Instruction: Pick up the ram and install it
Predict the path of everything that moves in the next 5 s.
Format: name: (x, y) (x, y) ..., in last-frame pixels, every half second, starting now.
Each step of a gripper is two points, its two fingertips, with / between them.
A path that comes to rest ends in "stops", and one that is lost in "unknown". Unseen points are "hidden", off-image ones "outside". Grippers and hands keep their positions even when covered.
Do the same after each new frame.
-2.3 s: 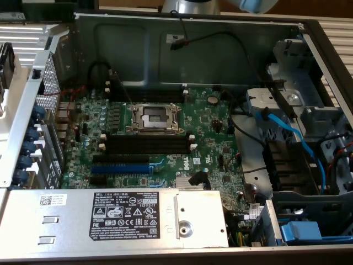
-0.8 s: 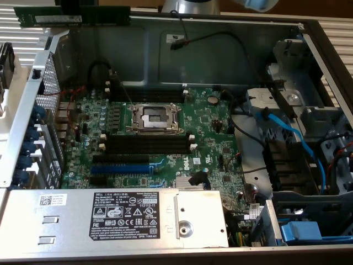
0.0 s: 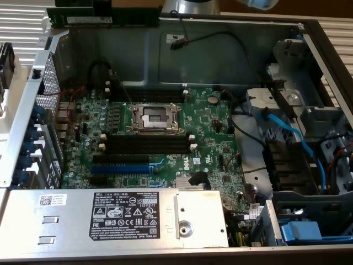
green RAM stick: (103, 17) (122, 18) (137, 20) (145, 23) (147, 29) (149, 34) (150, 38) (150, 39) (150, 40) (150, 43) (150, 46)
gripper: (104, 12)/(104, 13) (124, 12)/(124, 14) (138, 14)/(138, 15) (145, 18)/(145, 19) (146, 24)/(147, 26) (148, 32)/(148, 33) (148, 32)/(148, 33) (148, 33)/(148, 34) (149, 34)/(149, 35) (149, 37)/(149, 38) (149, 41)/(149, 42)

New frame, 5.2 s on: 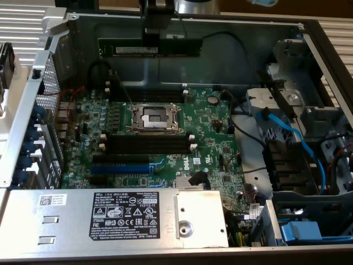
green RAM stick: (151, 47) (153, 51) (155, 55) (155, 60) (155, 59) (153, 64) (152, 72) (151, 82) (150, 92) (149, 102) (149, 110)
gripper: (149, 43)/(149, 44) (152, 46)/(152, 47) (153, 51)/(153, 52) (153, 55)/(153, 56) (153, 54)/(153, 55) (152, 58)/(152, 59) (150, 66)/(150, 67) (149, 79)/(149, 80) (149, 90)/(149, 91) (148, 97)/(148, 98) (148, 106)/(148, 107)

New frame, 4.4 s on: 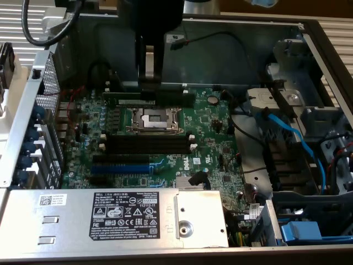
green RAM stick: (149, 100) (149, 108) (150, 114) (150, 118) (150, 121) (150, 124) (150, 127) (149, 129) (148, 131) stops
gripper: (147, 95)/(147, 96) (148, 105)/(148, 106) (148, 112)/(148, 113) (148, 118)/(148, 120) (149, 120)/(149, 121) (149, 120)/(149, 122) (148, 123)/(148, 124) (147, 126)/(147, 127) (146, 127)/(146, 128) stops

